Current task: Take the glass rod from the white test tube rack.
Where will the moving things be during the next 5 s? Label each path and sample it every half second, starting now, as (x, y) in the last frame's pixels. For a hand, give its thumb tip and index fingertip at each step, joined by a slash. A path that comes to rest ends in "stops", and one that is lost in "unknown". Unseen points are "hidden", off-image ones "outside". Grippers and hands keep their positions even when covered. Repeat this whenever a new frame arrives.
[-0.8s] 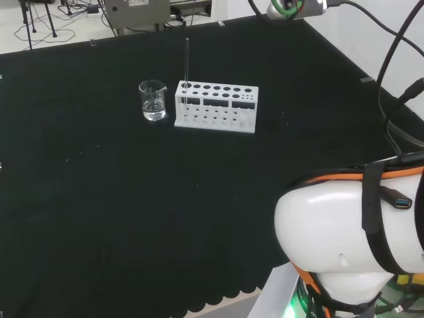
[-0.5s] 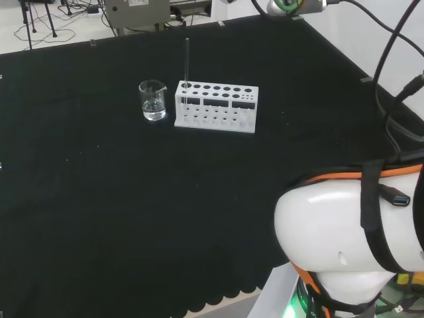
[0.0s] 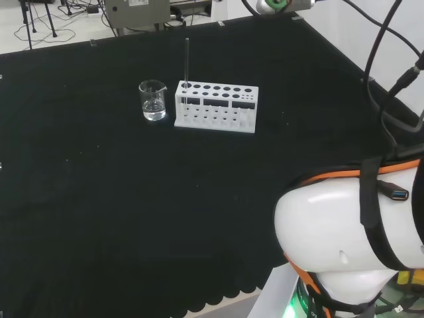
robot hand: outside outside outside outside (194, 8)/(185, 9) (199, 9)/(190, 9) (194, 22)/(185, 21) (188, 34)/(180, 33) (185, 42)/(177, 42) (184, 47)/(175, 47) (189, 44)/(181, 43)

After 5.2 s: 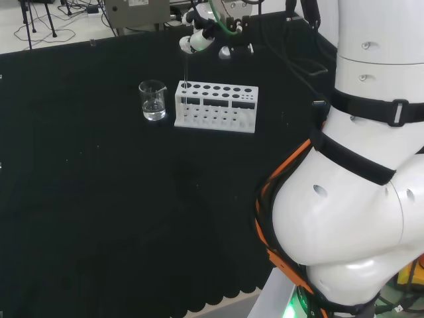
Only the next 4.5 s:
glass rod: (186, 77) (186, 77) (186, 77) (186, 77) (186, 77) (185, 77) (184, 76) (184, 70) (185, 52) (184, 43)
robot hand: (193, 46)/(185, 46) (193, 50)/(184, 50) (191, 51)/(183, 50) (191, 52)/(184, 51) (190, 54)/(183, 52) (188, 54)/(182, 52) (186, 50)/(181, 52) (187, 46)/(181, 47) (187, 35)/(180, 34) (185, 19)/(178, 19)

